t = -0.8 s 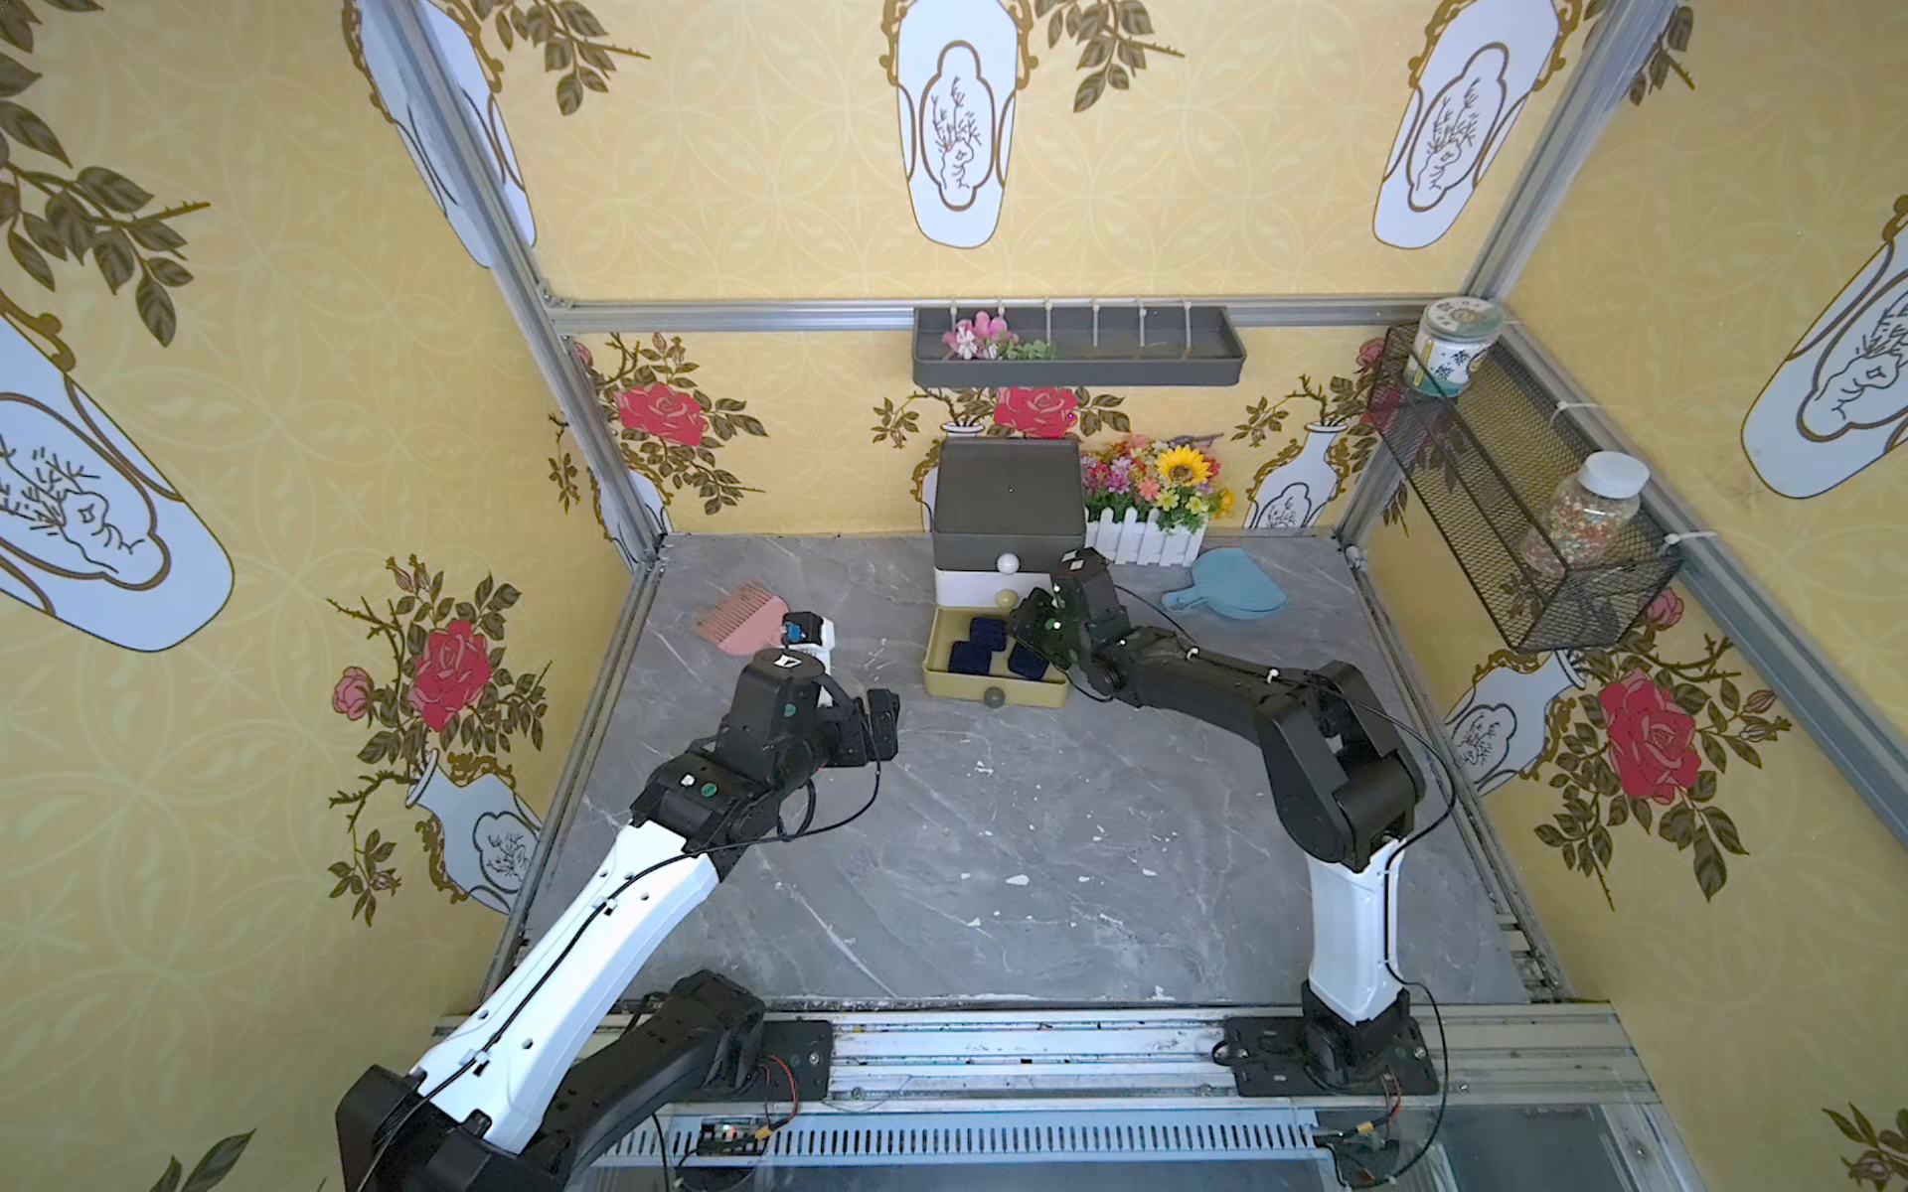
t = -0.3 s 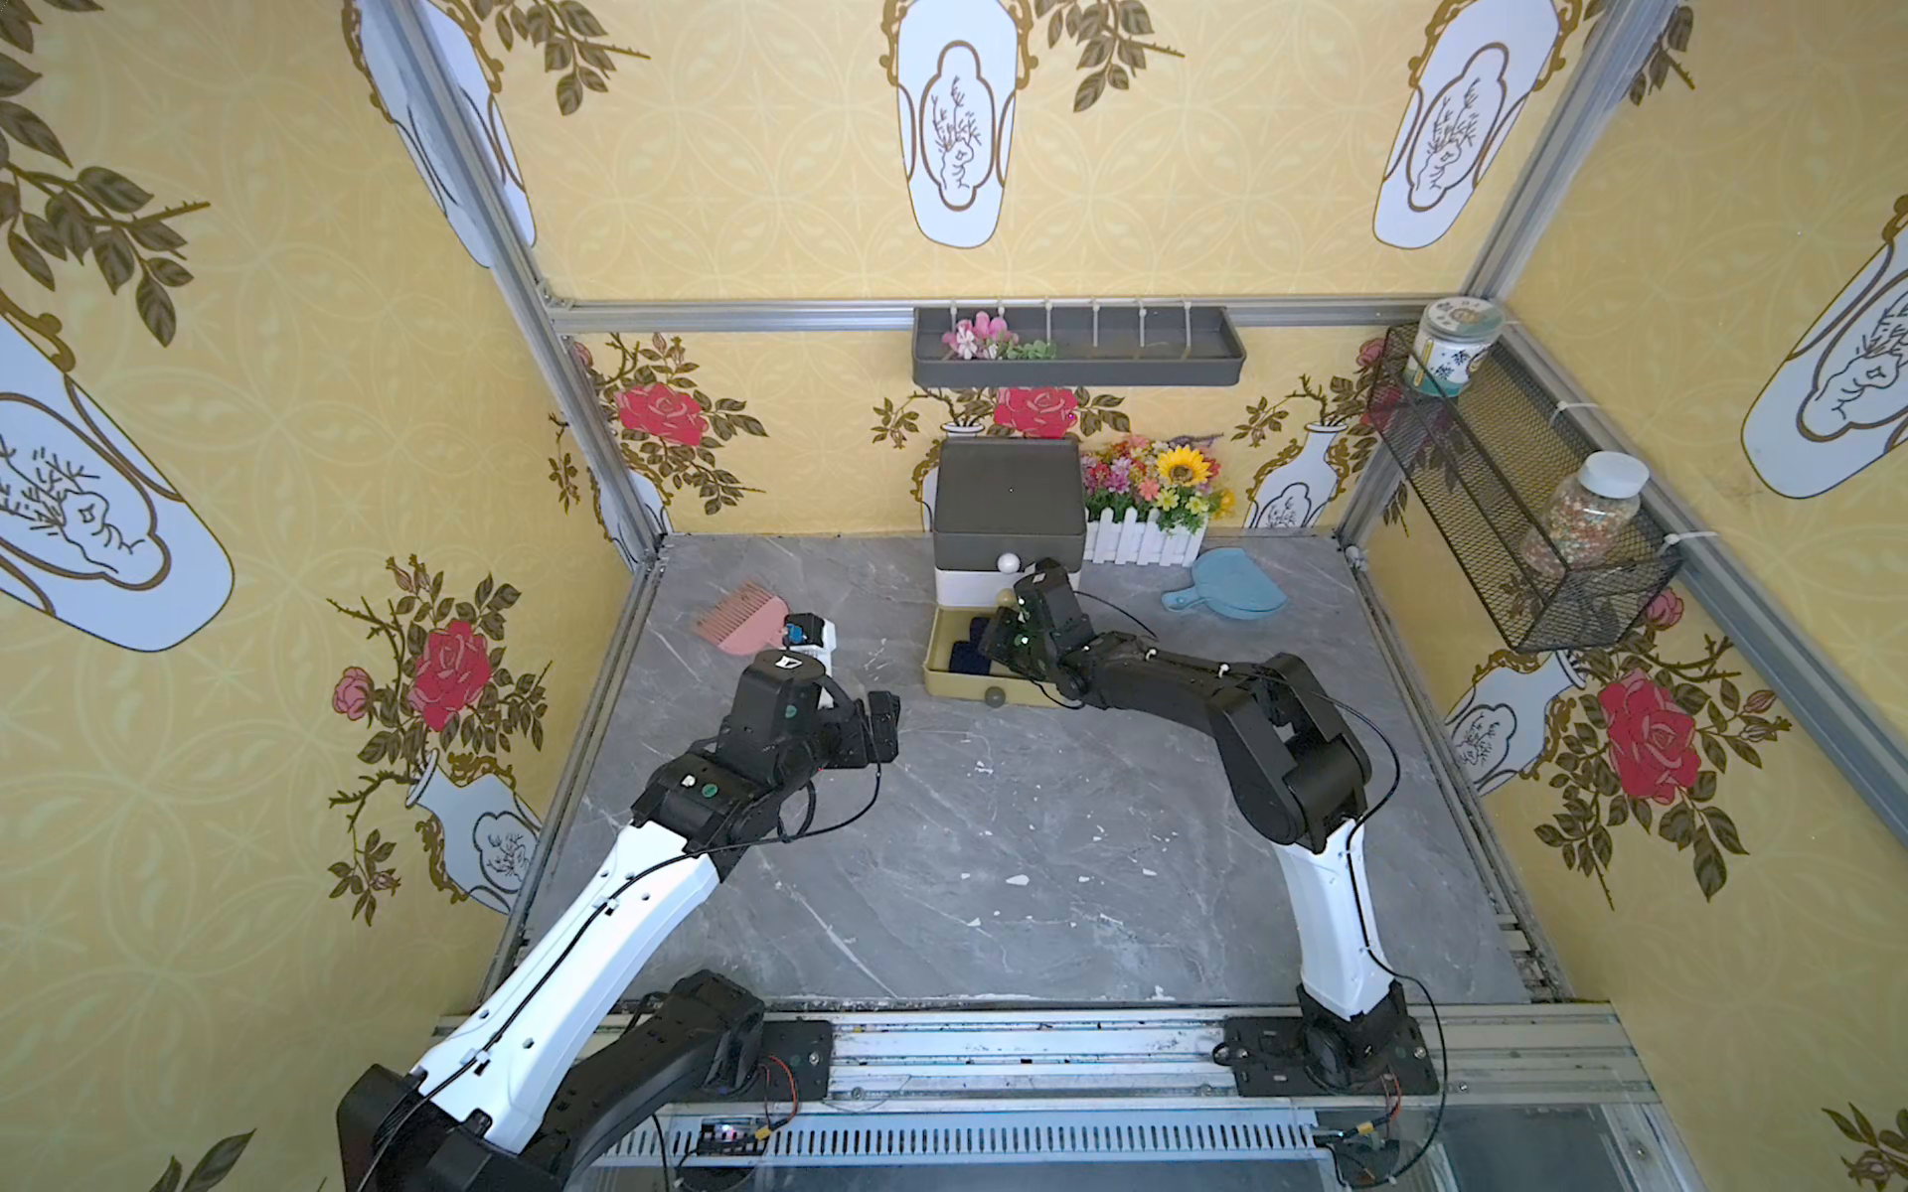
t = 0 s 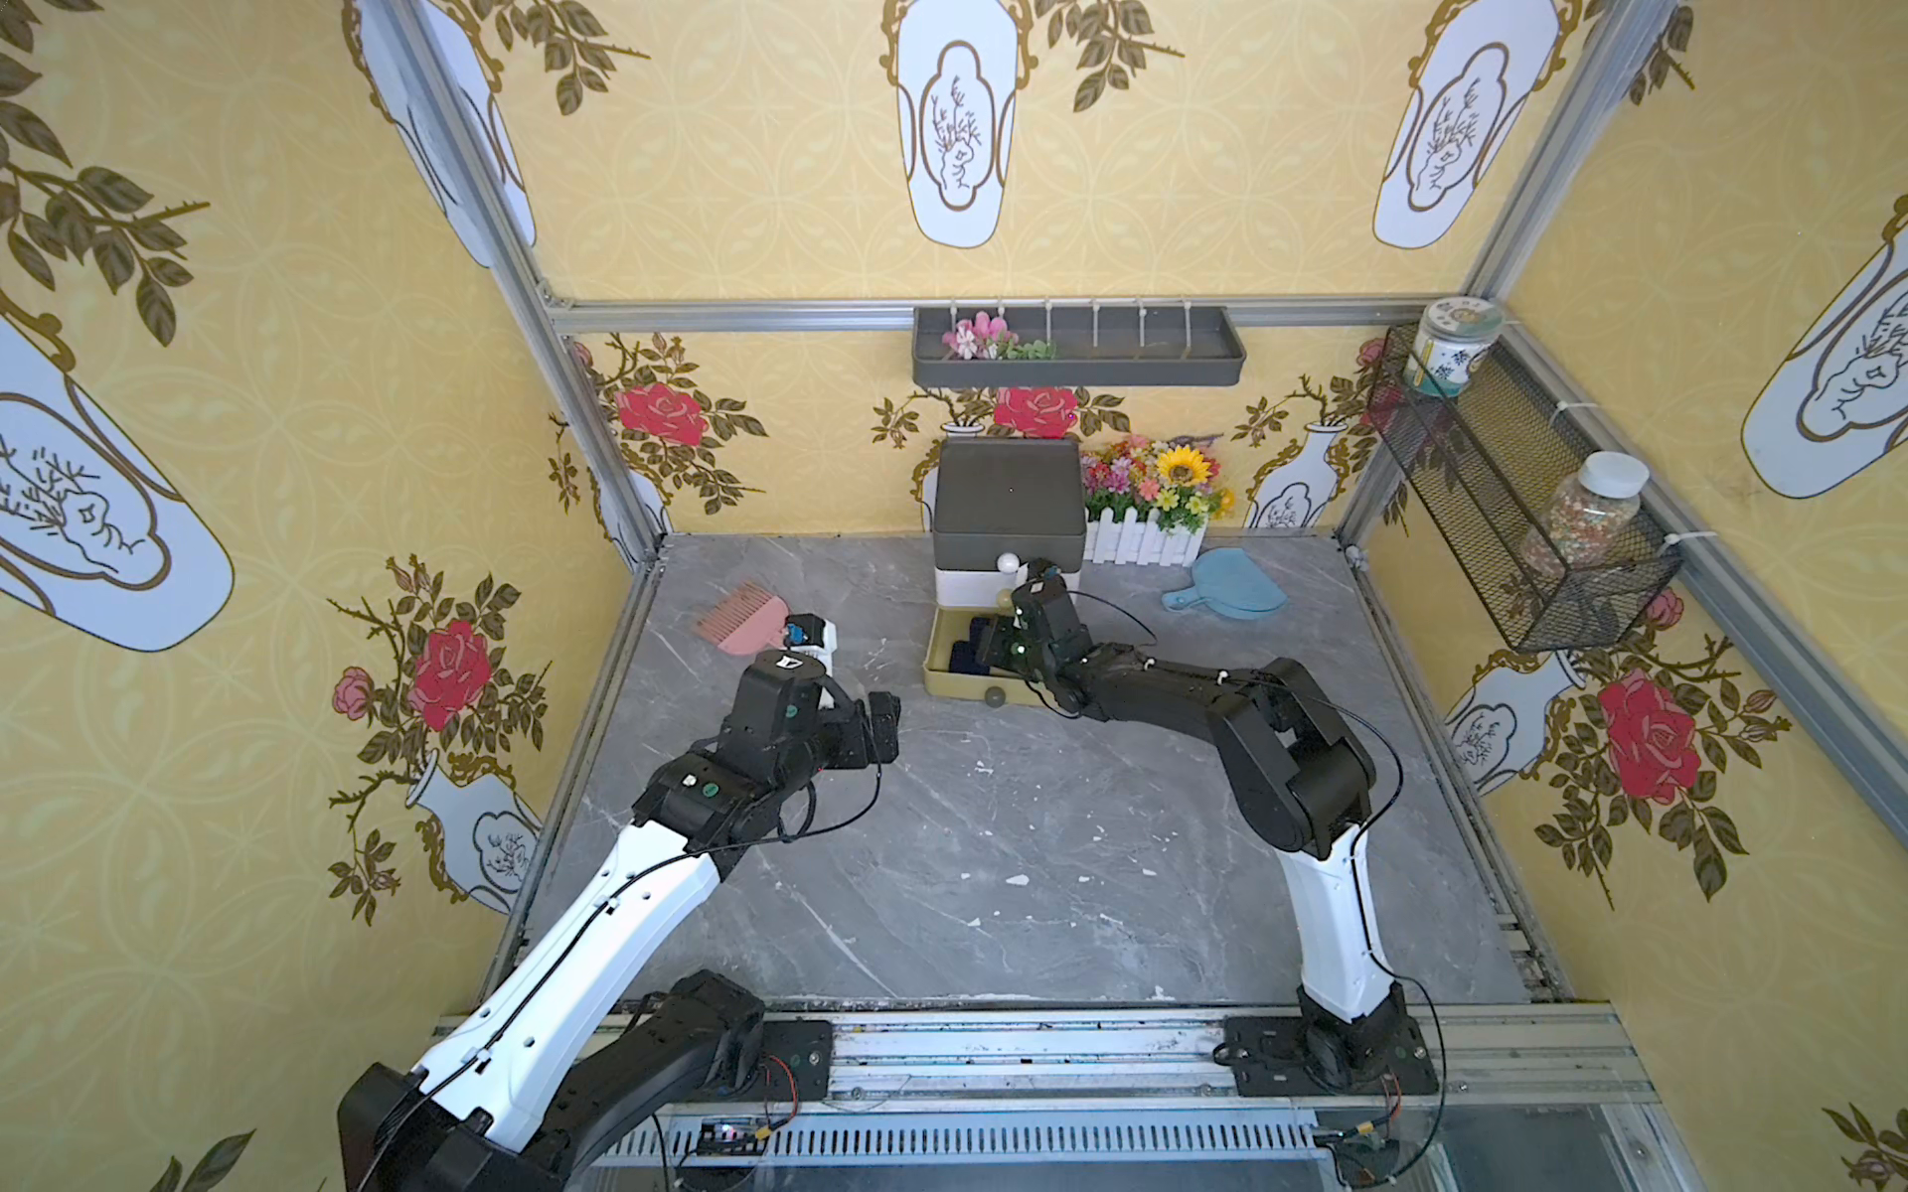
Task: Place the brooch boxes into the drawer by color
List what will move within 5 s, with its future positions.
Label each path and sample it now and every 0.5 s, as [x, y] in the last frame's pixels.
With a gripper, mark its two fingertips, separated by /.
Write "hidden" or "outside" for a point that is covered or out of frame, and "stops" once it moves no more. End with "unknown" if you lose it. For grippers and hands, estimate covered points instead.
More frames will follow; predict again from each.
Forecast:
yellow drawer: [996, 659] [996, 659] [996, 659] [996, 659] [996, 659] [996, 659] [996, 659] [996, 659] [1008, 641] [1006, 627] [1005, 616]
robot's right gripper: [983, 633]/[984, 633] [966, 647]/[968, 647] [964, 617]/[966, 617] [970, 629]/[972, 628] [985, 653]/[987, 652] [997, 619]/[998, 618] [1025, 679]/[1063, 674] [1058, 696]/[1060, 696] [1061, 675]/[1062, 675] [1047, 643]/[1048, 644] [1047, 628]/[1048, 628]

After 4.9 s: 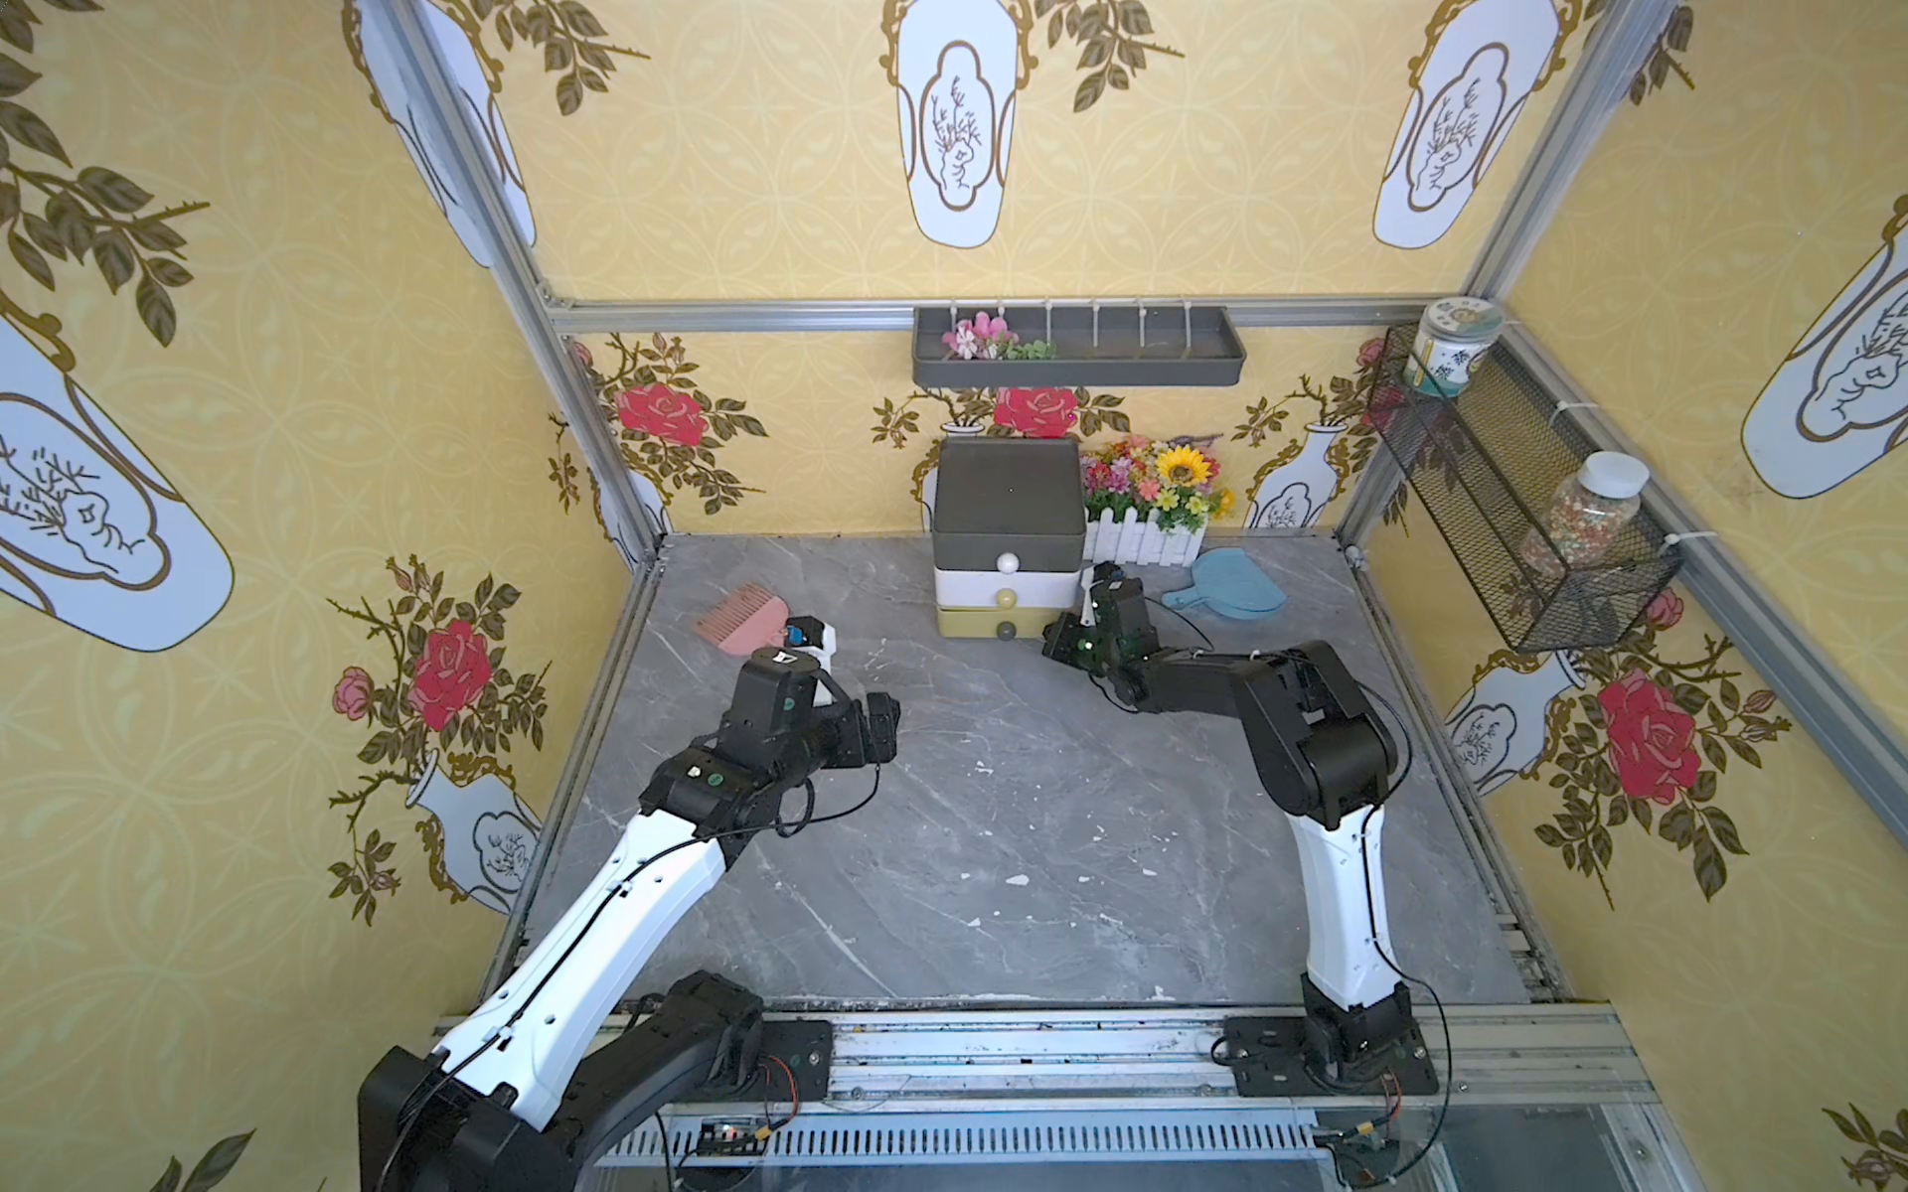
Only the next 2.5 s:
robot's left gripper: [820, 712]/[897, 708] [814, 708]/[891, 703] [743, 707]/[823, 684] [674, 760]/[751, 729] [689, 743]/[761, 719] [693, 733]/[766, 712]
robot's right gripper: [1047, 629]/[1049, 629] [1058, 629]/[1069, 635] [1102, 619]/[1157, 632] [1209, 677]/[1284, 685] [1231, 695]/[1306, 700] [1220, 729]/[1291, 732]

